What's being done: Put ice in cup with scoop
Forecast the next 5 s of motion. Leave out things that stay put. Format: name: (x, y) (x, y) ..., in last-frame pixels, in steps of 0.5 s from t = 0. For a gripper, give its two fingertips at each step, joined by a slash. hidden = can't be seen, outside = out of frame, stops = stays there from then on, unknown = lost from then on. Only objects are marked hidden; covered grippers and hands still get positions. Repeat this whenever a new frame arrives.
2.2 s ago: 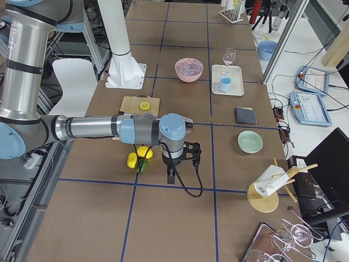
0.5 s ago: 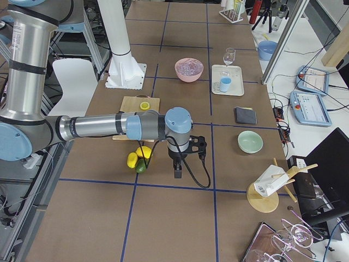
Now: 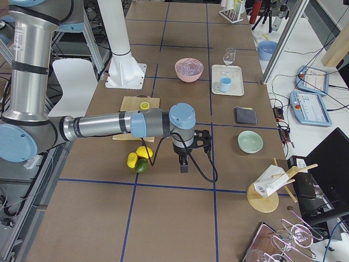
robot's left gripper: outside (204, 6)/(197, 9) (201, 23)/(191, 24) (198, 41)/(187, 41) (197, 54)/(186, 55) (196, 61)/(185, 62) stops
robot's right gripper: (182, 151)/(184, 170) (184, 147)/(186, 165) (188, 138)/(193, 153) (191, 128)/(196, 143) (193, 122)/(197, 137) (194, 116)/(196, 130) (181, 108)/(181, 122) (166, 109)/(165, 122) (159, 111)/(157, 122) (158, 115)/(157, 124) (158, 117)/(157, 123)

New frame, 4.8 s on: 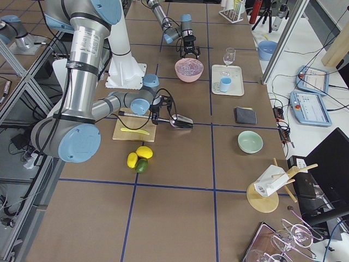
metal ice scoop: (178, 121) (179, 120) (180, 118) (180, 108) (181, 96) (181, 86) (181, 76) (182, 67) stops
robot's right gripper: (157, 117)/(157, 123) (158, 117)/(157, 123) (159, 118)/(159, 121) (161, 112)/(161, 115) (164, 105)/(166, 108) (169, 91)/(172, 93) (168, 75)/(170, 76) (168, 68)/(171, 69) (169, 66)/(172, 66) stops

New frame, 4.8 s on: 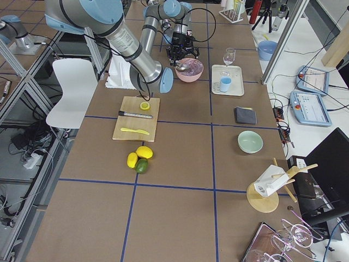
metal ice scoop: (181, 67) (184, 68) (186, 68) (188, 68) (191, 68) (191, 67) (192, 63) (199, 62) (207, 62) (218, 65) (223, 70)
robot's right gripper: (171, 66)/(174, 67) (174, 67)/(177, 68) (176, 68)/(179, 69) (178, 72)/(181, 73) (179, 77)/(182, 77) (179, 79)/(181, 80) (179, 76)/(181, 77) (182, 71)/(185, 73) (187, 70)/(189, 71) (199, 72)/(200, 74) (203, 77)/(205, 79)

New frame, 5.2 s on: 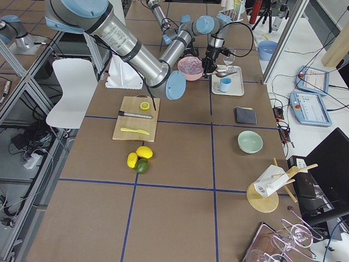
metal ice scoop: (224, 72) (219, 74) (215, 76) (215, 76) (214, 75) (215, 75) (215, 74) (215, 75) (214, 76) (210, 83) (201, 95)
robot's right gripper: (202, 80)/(204, 81) (200, 81)/(202, 82) (198, 80)/(200, 81) (199, 79)/(202, 80) (201, 79)/(204, 79) (202, 79)/(205, 79) (202, 79)/(205, 79) (202, 77)/(205, 78) (198, 78)/(201, 79) (188, 85)/(189, 87) (177, 96)/(178, 99)

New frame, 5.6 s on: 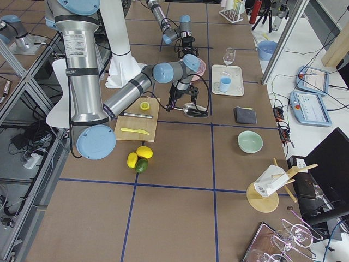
metal ice scoop: (191, 110) (185, 116) (181, 122) stops
robot's left gripper: (195, 63)/(184, 64) (195, 63)/(184, 64) (195, 63)/(183, 64) (194, 63)/(183, 64) (194, 63)/(183, 64) (195, 63)/(183, 64) (195, 62)/(184, 64) (202, 55)/(191, 57) (215, 36)/(205, 40) (215, 13)/(207, 17) outside/(205, 1)
robot's right gripper: (168, 108)/(168, 110) (161, 113)/(161, 116) (159, 119)/(159, 122) (159, 120)/(158, 122) (161, 115)/(160, 123) (177, 112)/(176, 124) (193, 136)/(197, 150) (189, 177)/(195, 195) (180, 182)/(184, 203) (179, 179)/(183, 199) (179, 179)/(182, 200)

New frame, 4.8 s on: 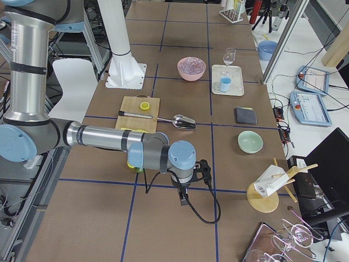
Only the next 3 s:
robot's left gripper: (212, 1)/(206, 5) outside outside outside outside stops

